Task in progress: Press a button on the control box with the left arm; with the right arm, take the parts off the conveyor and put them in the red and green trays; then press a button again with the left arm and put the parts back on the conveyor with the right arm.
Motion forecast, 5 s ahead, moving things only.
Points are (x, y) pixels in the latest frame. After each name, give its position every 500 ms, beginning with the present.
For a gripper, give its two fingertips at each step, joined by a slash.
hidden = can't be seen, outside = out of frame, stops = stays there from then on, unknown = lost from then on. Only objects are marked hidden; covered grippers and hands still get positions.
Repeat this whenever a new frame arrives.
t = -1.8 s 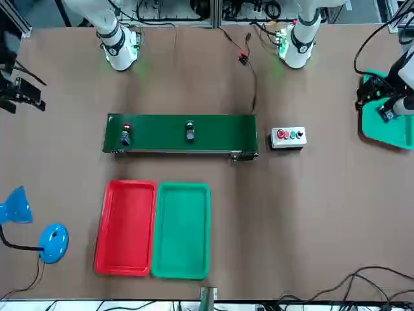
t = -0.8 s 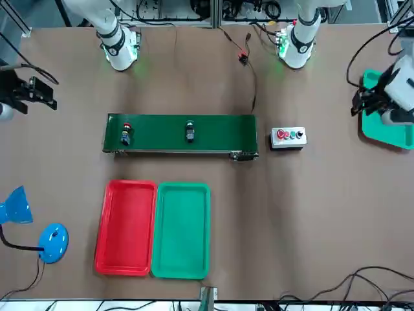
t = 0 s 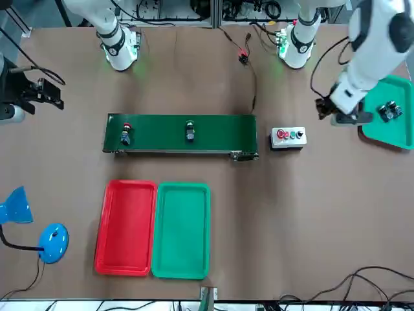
left gripper: (17, 109)/(34, 110) (10, 106)/(25, 108) (5, 104)/(17, 107) (5, 104)/(17, 107) (5, 104)/(18, 107) (5, 104)/(18, 107) (5, 104)/(18, 107) (5, 104)/(18, 107) (10, 105)/(25, 107) (32, 113)/(53, 110) (65, 131)/(86, 128)
right gripper: (336, 119)/(340, 119) (317, 124)/(319, 124) (299, 130)/(301, 130) (293, 134)/(296, 134) (292, 135)/(295, 135) (292, 135)/(294, 135) (292, 136)/(295, 136) (300, 136)/(302, 136) (334, 135)/(337, 135) (380, 129)/(383, 129) (391, 121)/(395, 122)

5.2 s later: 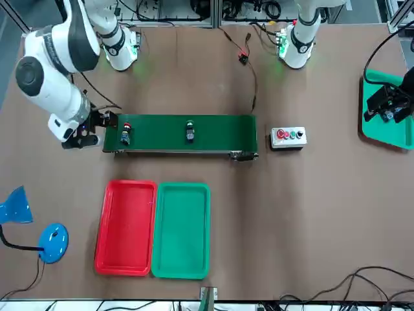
red-capped push button part: (126, 134) (126, 134) (126, 134) (126, 134) (126, 134) (126, 134) (125, 139) (122, 150) (121, 198) (122, 216) (125, 217)
left gripper: (78, 139)/(99, 135) (95, 134)/(115, 131) (107, 137)/(124, 133) (115, 141)/(130, 137) (118, 139)/(132, 135) (120, 137)/(131, 135) (120, 141)/(129, 140) (117, 152)/(126, 150) (116, 200)/(125, 200) (117, 219)/(126, 218) (120, 220)/(129, 219)

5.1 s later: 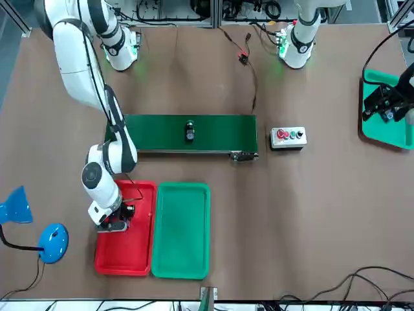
green-capped push button part: (190, 132) (190, 132) (190, 132) (190, 132) (190, 132) (190, 132) (190, 132) (190, 132) (190, 132) (190, 137) (188, 148)
left gripper: (121, 220)/(130, 219) (119, 221)/(132, 219) (121, 207)/(139, 205) (137, 179)/(156, 175) (155, 157)/(173, 155) (173, 136)/(190, 134) (179, 132)/(196, 131) (182, 133)/(197, 133) (186, 133)/(195, 133) (186, 138)/(195, 138) (183, 149)/(192, 150)

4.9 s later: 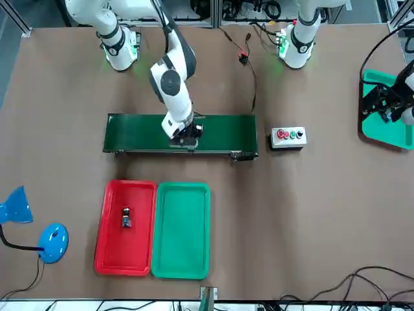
green-capped push button part: (190, 141) (184, 169) (180, 196) (178, 213) (179, 217) stops
left gripper: (186, 142)/(195, 143) (180, 170)/(189, 171) (176, 196)/(184, 198) (174, 213)/(182, 215) (175, 217)/(184, 219) (172, 215)/(184, 217) (152, 204)/(171, 207) (93, 194)/(115, 198) (37, 168)/(61, 173) (12, 111)/(28, 117) (11, 109)/(26, 113)
right gripper: (392, 118)/(395, 119) (392, 118)/(395, 119) (392, 118)/(395, 119) (391, 118)/(395, 119) (391, 118)/(395, 119) (389, 118)/(392, 119) (390, 117)/(394, 119) (389, 117)/(393, 119) (380, 115)/(383, 116) (376, 113)/(380, 113) (370, 107)/(373, 108)

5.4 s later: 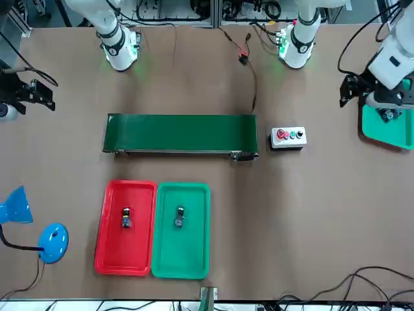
right gripper: (365, 102)/(368, 103) (341, 109)/(344, 110) (318, 116)/(321, 117) (304, 124)/(306, 124) (296, 131)/(299, 131) (293, 133)/(296, 133) (292, 135)/(295, 135) (293, 135)/(296, 135) (294, 136)/(297, 136) (301, 137)/(303, 137) (314, 140)/(317, 140)

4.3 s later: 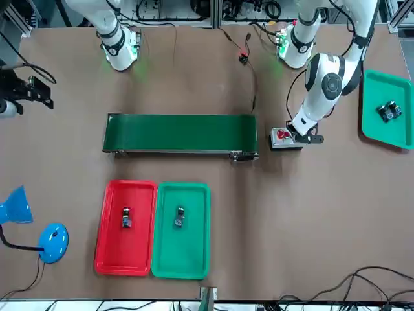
left gripper: (8, 107)/(23, 110) (8, 107)/(23, 110) (8, 107)/(23, 110) (10, 107)/(25, 110) (44, 146)/(60, 146) (77, 185)/(96, 181) (100, 215)/(120, 209) (108, 224)/(126, 218) (113, 224)/(129, 218) (117, 223)/(131, 218) (120, 220)/(130, 216)
right gripper: (295, 136)/(298, 136) (309, 139)/(312, 139) (323, 142)/(325, 142) (352, 140)/(355, 140) (370, 124)/(373, 124) (388, 108)/(391, 109) (398, 98)/(401, 99) (397, 102)/(400, 104) stops

